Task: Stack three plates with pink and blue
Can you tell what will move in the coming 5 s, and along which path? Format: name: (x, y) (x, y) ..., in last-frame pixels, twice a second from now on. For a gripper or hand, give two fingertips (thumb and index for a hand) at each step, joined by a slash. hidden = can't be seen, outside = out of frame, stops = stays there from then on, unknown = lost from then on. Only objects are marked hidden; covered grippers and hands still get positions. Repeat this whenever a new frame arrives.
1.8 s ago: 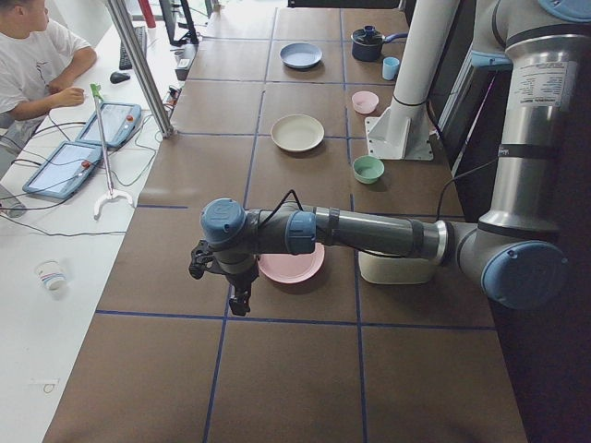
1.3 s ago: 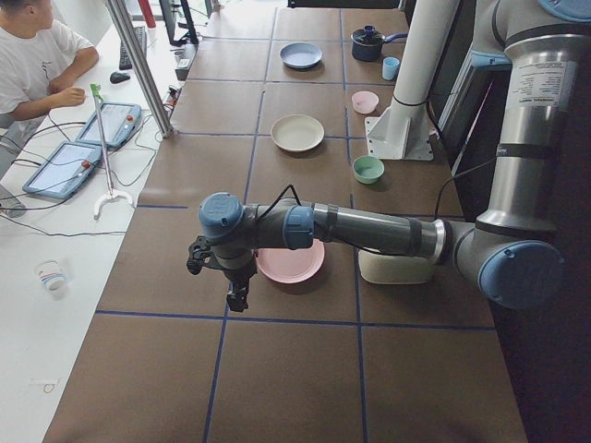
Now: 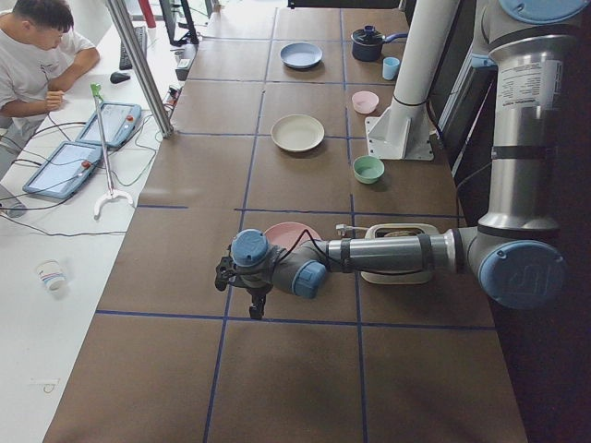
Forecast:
pink plate: (291, 246) (290, 246) (285, 231) (280, 214) (281, 188) (293, 145) (299, 122) (297, 130) stops
left gripper: (255, 318)/(258, 315) (270, 302)/(272, 297) (268, 282)/(269, 278) (263, 263)/(265, 259) (264, 231)/(266, 227) (275, 177)/(276, 174) (275, 146)/(277, 143) (262, 148)/(265, 144) (259, 150)/(261, 146) (255, 152)/(258, 148) (252, 153)/(255, 149)
right gripper: outside outside outside outside outside outside (291, 13)/(291, 10) (293, 20)/(293, 18) (295, 30)/(295, 27) (297, 39)/(297, 35) (298, 49)/(298, 45)
human hand on the left: (60, 92)/(64, 98) (62, 92)/(65, 97) (57, 98)/(61, 102) (52, 105)/(56, 109) stops
human hand on the right: (49, 84)/(51, 91) (50, 85)/(51, 91) (51, 91)/(53, 97) (53, 98)/(56, 103) (54, 102)/(57, 107) (54, 102)/(57, 106) (54, 101)/(57, 106) (54, 101)/(57, 105) (47, 95)/(53, 97) (40, 89)/(48, 89) (35, 84)/(45, 83)

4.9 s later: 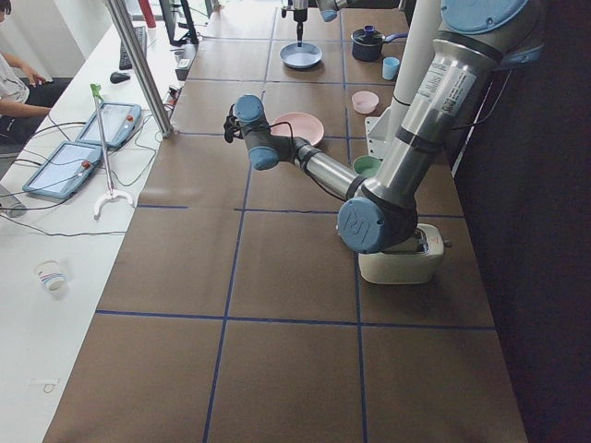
blue plate: (301, 55) (292, 68) (282, 81) (281, 96) (289, 113) (297, 130) stops
left gripper: (252, 153)/(255, 150) (251, 152)/(254, 149) (251, 152)/(253, 148) (250, 152)/(252, 148) (249, 153)/(251, 149) (248, 154)/(250, 150) (218, 210)/(224, 207) (188, 268)/(198, 266) (186, 303)/(196, 301) (218, 310)/(226, 307) (230, 314)/(237, 310)
right gripper: (299, 46)/(299, 42) (292, 58)/(292, 55) (285, 70)/(285, 67) (284, 81)/(285, 78) (291, 91)/(291, 87) (297, 101)/(298, 97) outside outside outside outside outside
human hand on the right: (34, 84)/(44, 82) (40, 84)/(49, 85) (47, 85)/(54, 89) (51, 85)/(57, 91) stops

